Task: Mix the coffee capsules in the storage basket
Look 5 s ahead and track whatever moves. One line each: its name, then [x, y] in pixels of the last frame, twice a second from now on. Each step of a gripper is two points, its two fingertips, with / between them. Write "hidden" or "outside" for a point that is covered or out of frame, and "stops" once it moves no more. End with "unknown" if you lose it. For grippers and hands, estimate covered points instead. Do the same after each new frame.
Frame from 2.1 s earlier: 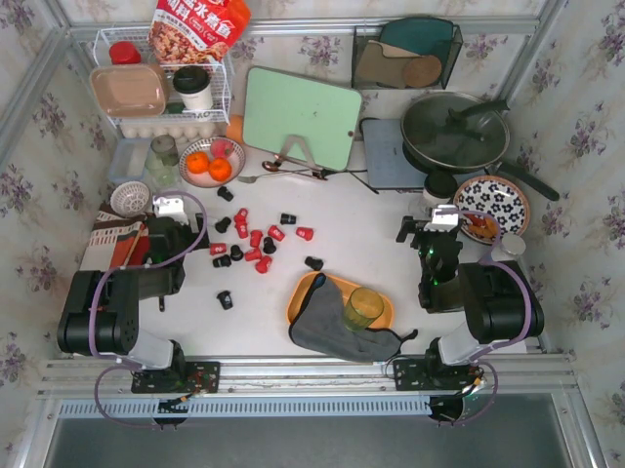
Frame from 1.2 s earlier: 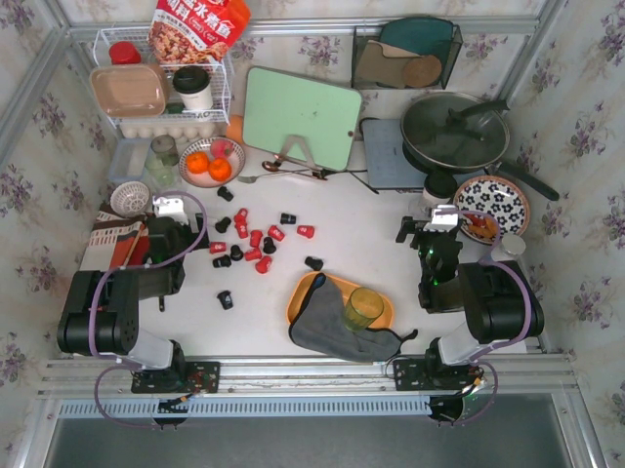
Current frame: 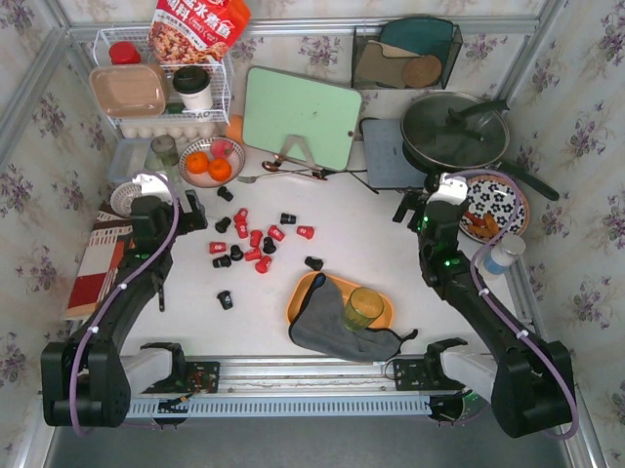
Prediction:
green glass cup: [362, 309] [362, 309] [362, 309] [362, 309] [362, 309] [361, 305] [357, 299] hidden [451, 250] [456, 244] hidden
robot's left gripper: [169, 212]/[202, 208] [171, 211]/[204, 205] [168, 231]/[200, 220] [173, 231]/[204, 220] [176, 232]/[206, 221] [178, 233]/[207, 221] [180, 234]/[208, 221] [184, 235]/[212, 222] [194, 236]/[221, 226] [213, 239]/[238, 236] [254, 267]/[279, 279]
robot's right gripper: [404, 200]/[438, 208] [364, 230]/[396, 226] [339, 274]/[362, 263] [338, 298]/[359, 290] [342, 307]/[358, 301] [346, 304]/[346, 304] [344, 287]/[344, 287] [389, 250]/[389, 250] [439, 242]/[439, 242] [444, 236]/[444, 236] [431, 222]/[453, 230]

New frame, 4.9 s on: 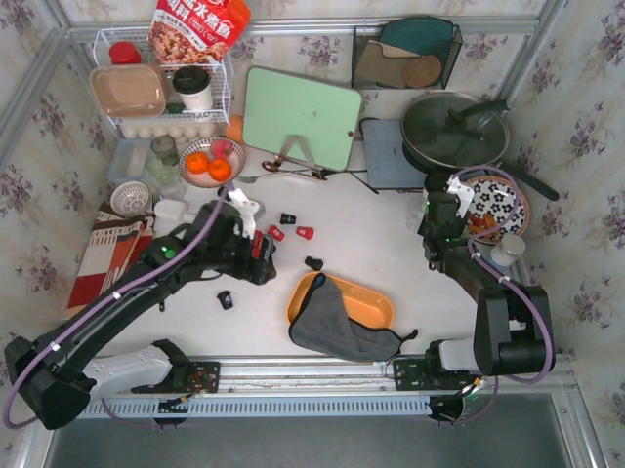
grey cloth: [339, 325] [339, 325] [339, 325] [339, 322] [338, 313] [338, 304] [327, 277] [332, 252] [334, 240] [328, 239] [327, 242]
orange storage basket: [340, 308] [340, 308] [340, 308] [339, 308] [337, 310] [335, 312] [322, 294] [318, 290] stops
robot's left gripper: [249, 262]/[275, 272] [289, 283]/[311, 304] [301, 299]/[322, 319] [309, 299]/[329, 317] [326, 303]/[326, 303] [323, 276]/[323, 276] [308, 257]/[308, 257] [321, 246]/[321, 246] [331, 234]/[331, 234] [329, 240]/[329, 240] [290, 232]/[310, 240]
robot's right gripper: [432, 224]/[450, 230] [435, 208]/[462, 218] [432, 215]/[467, 225] [425, 232]/[460, 239] [425, 232]/[460, 239] [410, 237]/[444, 235] [381, 248]/[406, 226] [369, 256]/[388, 229] [334, 272]/[348, 243] [319, 260]/[330, 244] [335, 247]/[335, 247]

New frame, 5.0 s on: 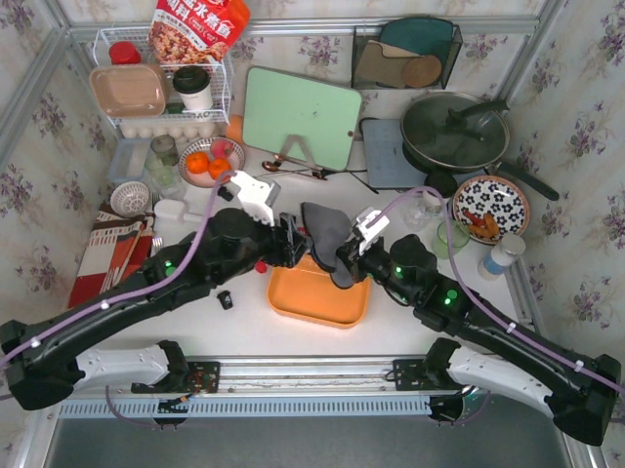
grey cloth: [327, 242] [407, 252] [451, 274] [465, 274] [472, 288] stops
robot's left gripper: [291, 232]/[311, 240] [220, 238]/[244, 247] [210, 250]/[233, 261] [208, 253]/[231, 266] [203, 253]/[226, 266] [200, 252]/[223, 265] [198, 247]/[222, 260] [189, 246]/[214, 257] [190, 244]/[215, 253] stops
robot's right gripper: [334, 247]/[334, 247] [407, 248]/[407, 248] [454, 266]/[454, 266] [456, 270]/[456, 270] [478, 274]/[479, 275] [466, 253]/[493, 281] [447, 227]/[480, 249] [385, 258]/[416, 264] [365, 291]/[385, 293] [363, 293]/[372, 294] [376, 287]/[376, 287]

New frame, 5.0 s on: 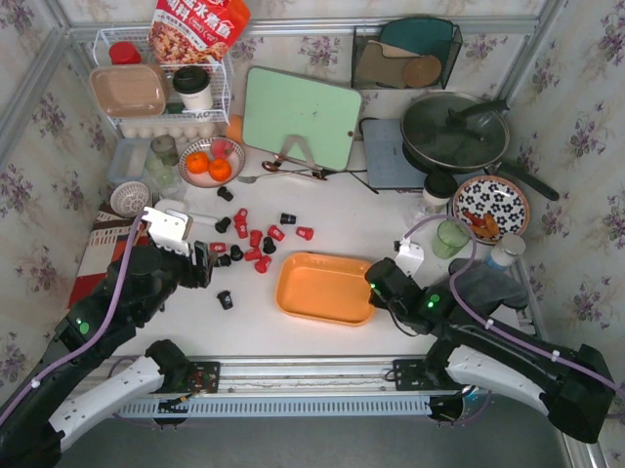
orange storage basket: [326, 289] [366, 237] [360, 210] [354, 205] [346, 207] stops
robot's left gripper: [191, 244]/[216, 252] [192, 245]/[216, 253] [192, 245]/[217, 253] [194, 245]/[218, 253] [195, 245]/[219, 253] [196, 245]/[220, 253] [197, 245]/[220, 253] [199, 245]/[223, 252] [213, 259]/[235, 262] [211, 305]/[229, 302] [219, 306]/[232, 300]
robot's right gripper: [374, 289]/[374, 289] [411, 252]/[411, 252] [401, 233]/[401, 233] [390, 231]/[390, 231] [382, 229]/[383, 230] [367, 209]/[389, 232] [358, 199]/[391, 208] [346, 224]/[377, 215] [312, 278]/[325, 250] [310, 286]/[324, 259] [301, 290]/[314, 263]

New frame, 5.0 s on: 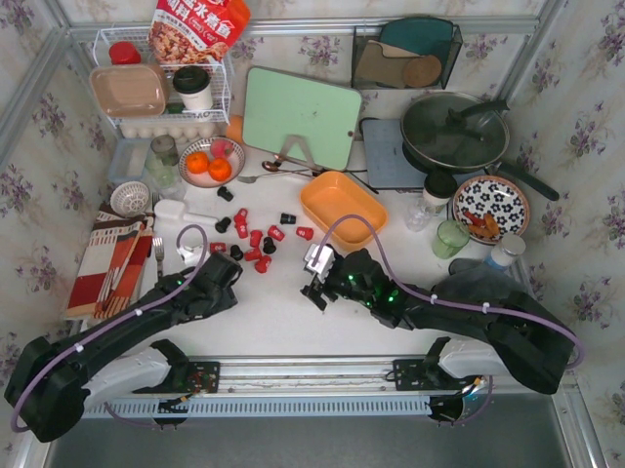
black coffee capsule: hidden [225, 299] hidden hidden hidden hidden hidden [279, 267] stops
robot's left gripper: [219, 305]/[232, 300] [220, 302]/[232, 297] [223, 300]/[230, 296] [222, 300]/[230, 296] [222, 291]/[231, 288] [233, 274]/[242, 274] [263, 261]/[270, 264] [279, 267]/[285, 271] [282, 272]/[287, 276] [282, 273]/[287, 277] [257, 262]/[273, 270]
robot's right gripper: [301, 290]/[314, 263] [299, 292]/[312, 265] [300, 294]/[313, 266] [300, 295]/[313, 267] [299, 295]/[312, 267] [301, 299]/[314, 270] [297, 291]/[310, 259] [289, 293]/[300, 258] [272, 291]/[282, 258] [274, 281]/[279, 267] [288, 271]/[296, 255]

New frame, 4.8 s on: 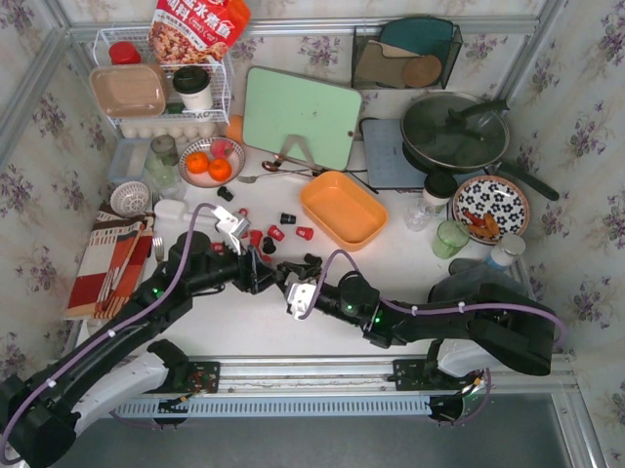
black coffee capsule: [279, 272] hidden hidden hidden [345, 236] [345, 236] hidden hidden [345, 236] hidden hidden
robot's left gripper: [272, 266]/[283, 274] [236, 266]/[257, 267] [231, 267]/[252, 267] [225, 268]/[246, 267] [220, 270]/[242, 269] [217, 271]/[239, 269] [216, 272]/[238, 270] [216, 273]/[238, 272] [216, 275]/[238, 273] [218, 275]/[240, 273] [225, 274]/[247, 273]
robot's right gripper: [277, 281]/[283, 264] [310, 240]/[323, 228] [335, 225]/[352, 221] [328, 227]/[352, 222] [300, 253]/[318, 242] [301, 265]/[315, 255] [302, 261]/[308, 257] [321, 232]/[330, 228] [353, 229]/[362, 227] [345, 231]/[357, 229] [341, 231]/[363, 226]

